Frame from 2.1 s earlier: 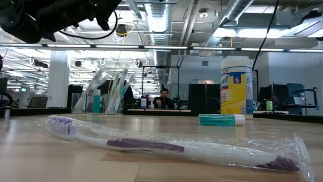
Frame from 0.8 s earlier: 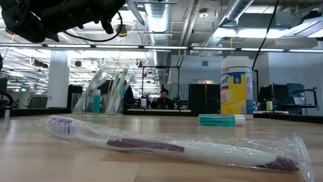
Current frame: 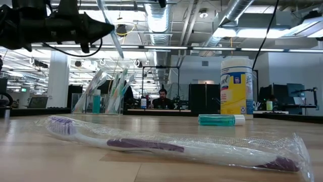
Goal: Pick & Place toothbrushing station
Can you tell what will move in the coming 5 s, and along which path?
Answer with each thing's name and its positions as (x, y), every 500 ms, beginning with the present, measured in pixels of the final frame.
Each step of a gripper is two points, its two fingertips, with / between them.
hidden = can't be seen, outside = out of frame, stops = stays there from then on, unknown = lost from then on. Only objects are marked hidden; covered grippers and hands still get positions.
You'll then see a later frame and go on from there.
plastic-wrapped light blue toothbrush: (110, 26) (109, 47) (108, 54) (107, 60) (113, 66) (114, 73) (114, 81) (114, 88) (115, 89) (118, 89) (120, 89)
robot's left gripper: (115, 28)/(115, 28) (112, 48)/(112, 48) (108, 59)/(108, 59) (110, 59)/(110, 59) (115, 68)/(115, 68) (115, 71)/(116, 71) (115, 82)/(115, 82) (115, 89)/(115, 89) (115, 89)/(118, 89) (115, 88)/(121, 86) (118, 76)/(122, 74)
robot's right gripper: outside outside outside outside/(153, 2) outside/(153, 3) outside/(152, 0) outside outside outside/(152, 0) outside/(152, 0) (153, 1)/(154, 5)

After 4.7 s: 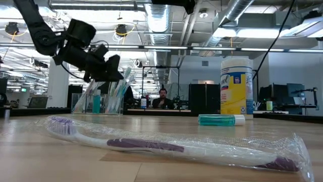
robot's left gripper: (117, 81)/(123, 79) (121, 72)/(124, 70) (126, 65)/(128, 63) (126, 59)/(125, 56) stops
robot's right gripper: outside/(152, 0) (158, 10)/(158, 13) (175, 20)/(175, 23) (206, 42)/(205, 44) (226, 79)/(225, 79) (237, 98)/(235, 98) (242, 115)/(240, 114) (240, 117)/(237, 116) (240, 117)/(237, 116) (233, 114)/(229, 112) (231, 116)/(227, 115)

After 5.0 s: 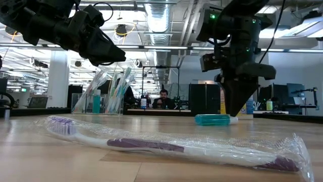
small teal mouthwash bottle: (216, 120) (217, 120) (218, 119) (214, 115) (201, 92) (191, 68) (183, 50) (173, 37) (162, 29) (148, 30) (137, 24)
robot's left gripper: (125, 59)/(125, 55) (125, 59)/(125, 55) (125, 61)/(124, 57) (123, 64)/(122, 60) (123, 63)/(123, 59) (124, 58)/(123, 52) (125, 52)/(124, 44) (126, 48)/(125, 38) (129, 37)/(127, 25) (127, 31)/(126, 18) (125, 35)/(124, 20)
robot's right gripper: (231, 116)/(227, 115) (233, 118)/(229, 116) (238, 132)/(234, 129) (231, 124)/(228, 123) (216, 101)/(214, 99) (205, 77)/(203, 74) (197, 61)/(195, 57) (188, 49)/(185, 44) (177, 39)/(175, 34) (167, 27)/(164, 21) (150, 31)/(147, 24)

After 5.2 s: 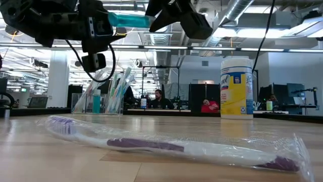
small teal mouthwash bottle: (133, 21) (133, 21) (133, 20) (132, 20) (133, 20) (135, 19) (122, 34) (110, 50) (99, 63) (96, 70) (94, 76)
robot's left gripper: (124, 36)/(123, 21) (129, 29)/(128, 14) (140, 27)/(139, 10) (139, 23)/(138, 12) (139, 22)/(137, 11) (142, 25)/(140, 14) (132, 48)/(132, 41) (108, 63)/(110, 59) (104, 67)/(107, 64) (96, 76)/(99, 75) (96, 81)/(99, 80)
robot's right gripper: (151, 30)/(147, 23) (151, 30)/(147, 23) (151, 30)/(148, 23) (151, 30)/(148, 23) (158, 35)/(152, 20) (179, 46)/(175, 33) (196, 51)/(197, 43) (195, 61)/(197, 55) (182, 60)/(186, 57) (165, 53)/(169, 53) (164, 53)/(168, 53)

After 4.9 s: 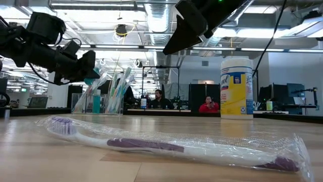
small teal mouthwash bottle: (93, 75) (99, 78) (102, 78) (102, 77) (105, 81) (107, 83) stops
robot's left gripper: (96, 78)/(99, 77) (103, 84)/(106, 83) (104, 83)/(108, 82) (104, 81)/(107, 80) (107, 79)/(111, 78) (107, 88)/(110, 88) (107, 88)/(111, 88) (107, 89)/(110, 89) stops

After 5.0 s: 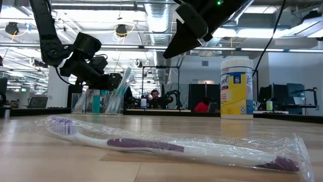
small teal mouthwash bottle: (108, 85) (108, 85) (108, 85) (108, 85) (108, 86) (108, 87) (108, 88) (108, 89) (107, 90) stops

